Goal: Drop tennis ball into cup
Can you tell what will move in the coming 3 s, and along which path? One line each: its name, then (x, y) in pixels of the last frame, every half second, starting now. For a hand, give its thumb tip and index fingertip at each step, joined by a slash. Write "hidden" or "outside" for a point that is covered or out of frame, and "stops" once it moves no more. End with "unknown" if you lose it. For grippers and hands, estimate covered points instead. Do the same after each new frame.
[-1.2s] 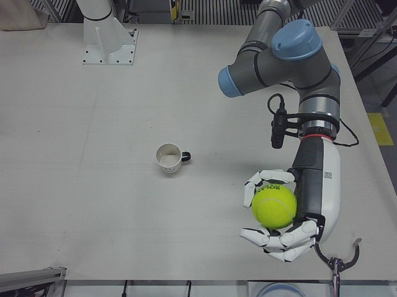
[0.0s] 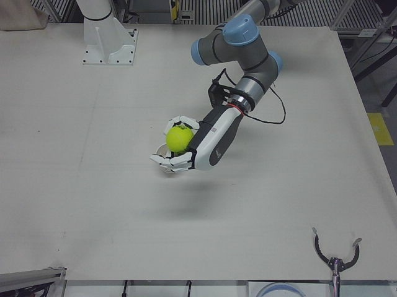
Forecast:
yellow tennis ball: (180, 139) (174, 135) (168, 132) (168, 140) (168, 150) (169, 159) (170, 161)
robot hand: (165, 134)/(150, 157) (160, 130)/(145, 152) (155, 126)/(140, 147) (154, 122)/(142, 154) (154, 118)/(145, 162) (154, 115)/(148, 170) (184, 122)/(195, 194)

